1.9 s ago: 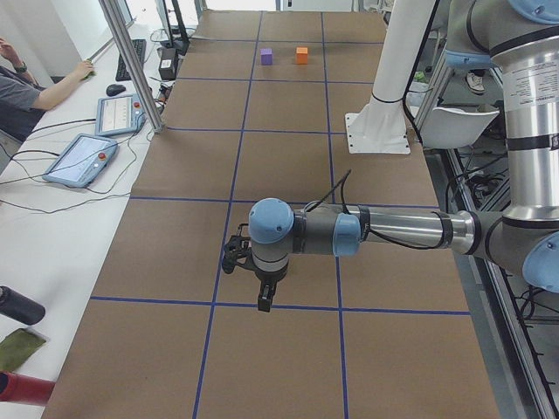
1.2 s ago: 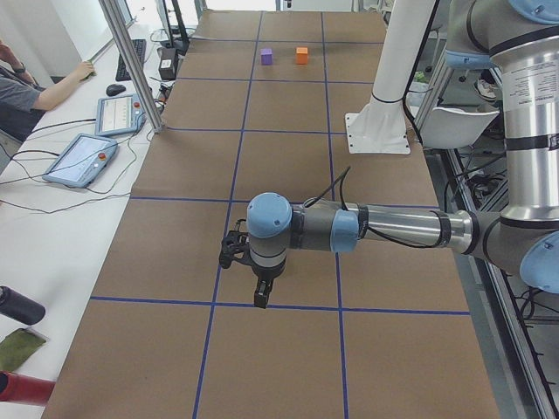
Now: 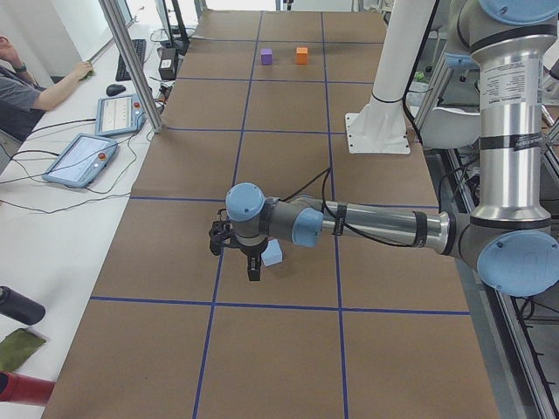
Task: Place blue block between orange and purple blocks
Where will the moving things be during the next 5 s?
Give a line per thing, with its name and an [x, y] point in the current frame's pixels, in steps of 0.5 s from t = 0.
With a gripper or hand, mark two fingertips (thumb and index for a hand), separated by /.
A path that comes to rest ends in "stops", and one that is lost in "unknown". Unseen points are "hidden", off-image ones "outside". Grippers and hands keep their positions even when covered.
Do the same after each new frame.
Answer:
light blue block: [272, 252] [272, 252] [271, 253] [271, 253] [262, 216] [252, 169] [261, 149] [273, 132] [278, 124] stops
human hand on the left: [0, 45]/[1, 38] [0, 51]/[1, 46] stops
robot's left gripper: [256, 276]/[258, 248] [261, 269]/[260, 244] [269, 263]/[267, 241] [272, 264]/[270, 244] [266, 238]/[266, 225] [251, 177]/[253, 165] [268, 136]/[270, 127] [279, 127]/[279, 120] [278, 131]/[278, 119] [269, 117]/[271, 104] [249, 152]/[257, 137]
robot's right gripper: [288, 12]/[284, 5] [288, 12]/[284, 6] [289, 13]/[285, 6] [289, 13]/[285, 6] [290, 13]/[286, 7] [289, 13]/[286, 7] [287, 14]/[284, 8] [281, 17]/[279, 11] [277, 19]/[275, 13] [268, 23]/[266, 17] [265, 54]/[265, 48]

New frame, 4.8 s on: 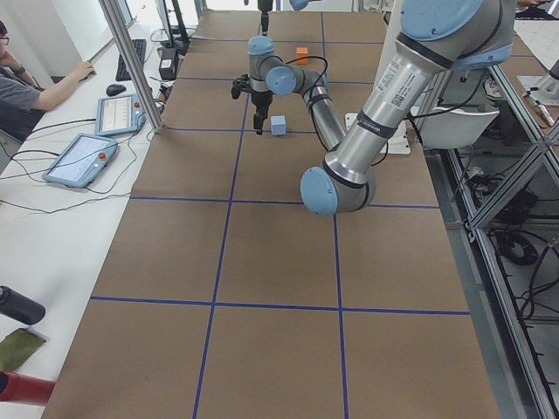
light blue block: [278, 125] [278, 125] [278, 125] [277, 124] [276, 124] [276, 110] [276, 80] [275, 50] [278, 47] [282, 52] [283, 56]
robot's left gripper: [259, 134]/[265, 120] [229, 195]/[242, 177] [218, 271]/[235, 245] [225, 289]/[243, 262] [226, 290]/[244, 263] [235, 298]/[252, 270] [240, 304]/[255, 274] [241, 301]/[255, 270] [240, 298]/[254, 268] stops
robot's right gripper: [264, 39]/[263, 34] [270, 78]/[269, 70] [273, 105]/[271, 94] [276, 128]/[274, 116] [278, 132]/[276, 121] [270, 122]/[269, 115] [261, 80]/[261, 74] [271, 53]/[270, 48] [280, 46]/[280, 42] [282, 57]/[282, 52] [282, 60]/[282, 55]

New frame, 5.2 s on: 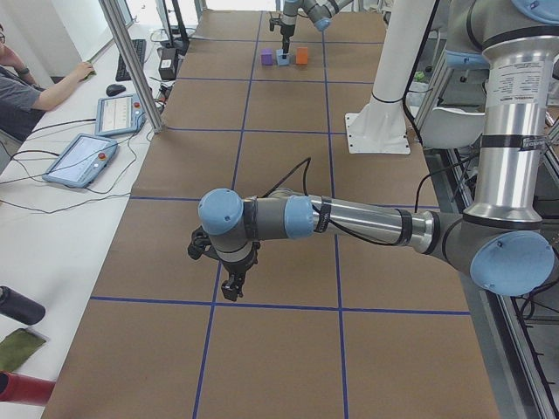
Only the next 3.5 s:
robot's right gripper: [283, 59]/[282, 52] [281, 38]/[278, 31] [286, 11]/[283, 3] [290, 8]/[288, 1] stops

